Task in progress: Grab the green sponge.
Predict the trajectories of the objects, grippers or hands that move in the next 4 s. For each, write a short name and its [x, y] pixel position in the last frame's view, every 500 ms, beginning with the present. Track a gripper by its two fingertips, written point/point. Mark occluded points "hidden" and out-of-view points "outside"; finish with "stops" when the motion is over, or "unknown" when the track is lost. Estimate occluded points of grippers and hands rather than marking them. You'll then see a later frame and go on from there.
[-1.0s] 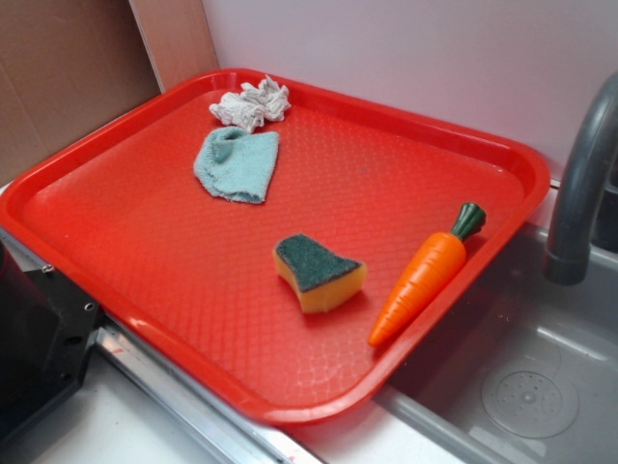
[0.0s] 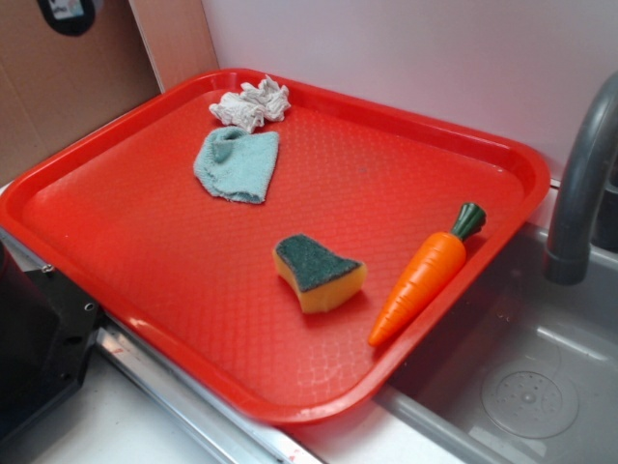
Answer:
green and yellow sponge: [319, 274] [319, 274] [319, 274] [319, 274] [319, 274] [331, 276] [337, 272] [304, 189] [245, 55]
robot's right gripper: [119, 1]/[111, 29] outside/[135, 59] [254, 67]/[197, 126] [301, 138]/[243, 200] [339, 212]/[282, 263] [370, 258]/[308, 310] [365, 266]/[322, 306] [318, 220]/[301, 252] [236, 74]/[245, 94]

